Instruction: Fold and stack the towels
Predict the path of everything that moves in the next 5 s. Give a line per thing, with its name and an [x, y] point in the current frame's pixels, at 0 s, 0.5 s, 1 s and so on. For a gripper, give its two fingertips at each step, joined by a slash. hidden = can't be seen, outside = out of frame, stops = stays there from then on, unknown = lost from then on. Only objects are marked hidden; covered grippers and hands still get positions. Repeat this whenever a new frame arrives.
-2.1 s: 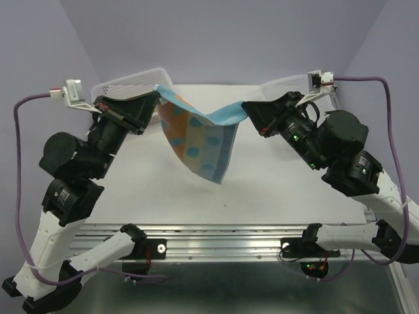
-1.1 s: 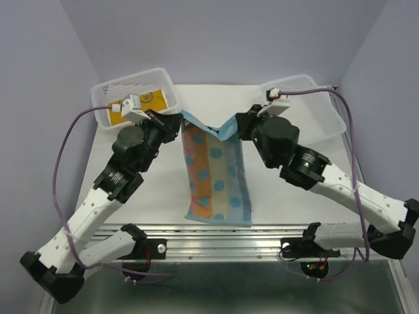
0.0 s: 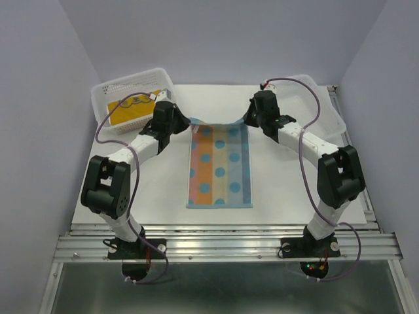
blue polka-dot towel: [220, 164] [220, 175] [220, 178] [221, 180] [221, 181] [221, 181] [221, 181] [221, 181] [221, 184] [220, 190] [220, 192]
robot's left gripper: [189, 120]/[189, 120] [189, 153]/[189, 153] [188, 177]/[188, 177] [190, 194]/[190, 194] [182, 204]/[192, 198] [184, 167]/[200, 159] [189, 158]/[198, 155] [197, 154]/[197, 154] [194, 152]/[194, 152] [190, 179]/[190, 179] [187, 194]/[194, 191]
robot's right gripper: [246, 117]/[246, 117] [245, 159]/[245, 159] [244, 178]/[244, 178] [246, 194]/[246, 194] [240, 202]/[250, 205] [241, 166]/[259, 169] [252, 158]/[261, 160] [251, 155]/[251, 155] [251, 154]/[251, 154] [252, 186]/[252, 186] [250, 201]/[252, 201]

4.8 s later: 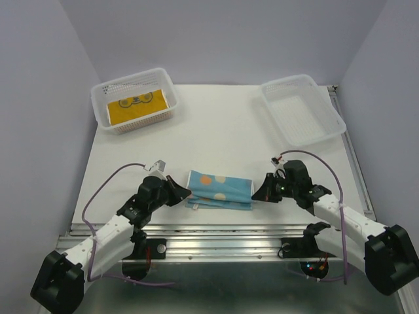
blue polka-dot towel: [220, 192] [220, 192] [220, 192] [222, 192] [220, 176] [206, 136] [182, 107] [159, 105] [152, 105] [149, 101] [144, 102]
robot's left gripper: [189, 191]/[189, 191] [181, 198]/[194, 190] [180, 193]/[197, 187] [198, 191]/[198, 191] [196, 164]/[196, 164] [189, 117]/[189, 117] [164, 87]/[164, 87] [130, 98]/[130, 98] [127, 97]/[127, 97] [126, 82]/[126, 82] [115, 100]/[115, 100]
robot's right gripper: [251, 198]/[251, 198] [246, 202]/[259, 203] [247, 199]/[261, 201] [247, 200]/[262, 202] [253, 181]/[270, 182] [257, 175]/[275, 176] [259, 174]/[278, 176] stops

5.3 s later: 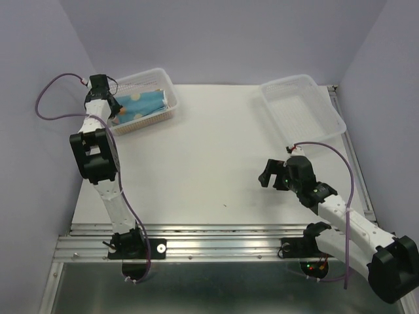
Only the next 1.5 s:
robot's left gripper: [115, 114]/[115, 114] [108, 110]/[108, 110] [101, 116]/[113, 104] [128, 119]/[147, 107]

